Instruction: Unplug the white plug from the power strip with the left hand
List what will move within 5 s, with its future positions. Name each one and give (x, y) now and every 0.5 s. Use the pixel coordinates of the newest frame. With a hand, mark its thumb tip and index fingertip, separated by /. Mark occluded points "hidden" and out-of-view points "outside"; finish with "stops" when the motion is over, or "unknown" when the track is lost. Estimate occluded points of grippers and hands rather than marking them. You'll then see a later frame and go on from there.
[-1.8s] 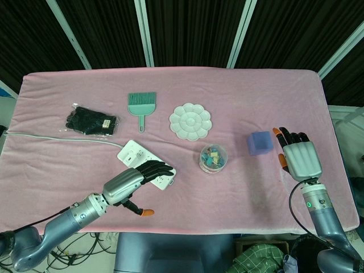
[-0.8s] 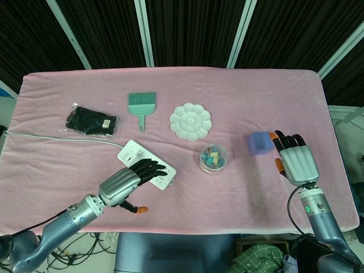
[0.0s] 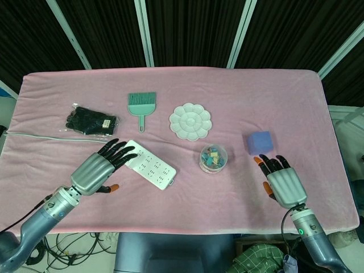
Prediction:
left robot hand: (119, 186)/(137, 155) (93, 186)/(109, 155) (94, 182)/(110, 153) (108, 180)/(124, 153) (117, 176)/(133, 152) (125, 173)/(139, 150) (125, 170)/(139, 149) (125, 168)/(137, 149) (126, 167)/(137, 149) (128, 167)/(139, 152) (128, 167)/(138, 153)
right robot hand: (264, 182)/(254, 158) (221, 193)/(209, 171) (187, 195)/(172, 172) (170, 194)/(155, 175) (165, 192)/(150, 173) (161, 189)/(148, 170) (161, 188)/(147, 170) (162, 189)/(148, 172) stops

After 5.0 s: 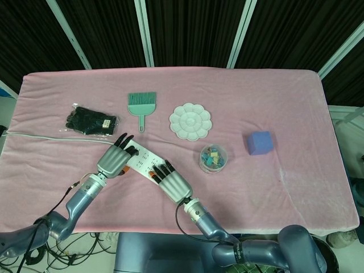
white plug: hidden hidden hidden hidden hidden (126, 157) (126, 157) (126, 157) (124, 157) (108, 166) (94, 174)
left robot hand: (129, 167)/(138, 153) (129, 167)/(138, 153) (129, 167)/(137, 154) (129, 167)/(137, 154) (129, 166)/(137, 154) (129, 165)/(137, 153) (129, 165)/(138, 153) (130, 164)/(138, 151) (131, 163)/(139, 150) (112, 175)/(119, 161) (94, 186)/(103, 163)
right robot hand: (164, 189)/(150, 172) (164, 189)/(150, 172) (164, 189)/(150, 172) (165, 188)/(151, 172) (165, 188)/(151, 172) (165, 188)/(152, 171) (166, 188)/(152, 171) (166, 189)/(152, 172) (166, 189)/(152, 172) (180, 173)/(170, 155) (219, 153)/(211, 132)

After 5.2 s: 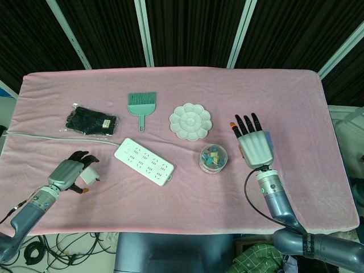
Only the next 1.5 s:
left robot hand: (88, 190)/(99, 161) (84, 189)/(93, 154) (57, 204)/(55, 165) (39, 220)/(28, 178)
right robot hand: (239, 146)/(231, 123) (272, 140)/(269, 115) (295, 180)/(294, 154) (301, 204)/(301, 177)

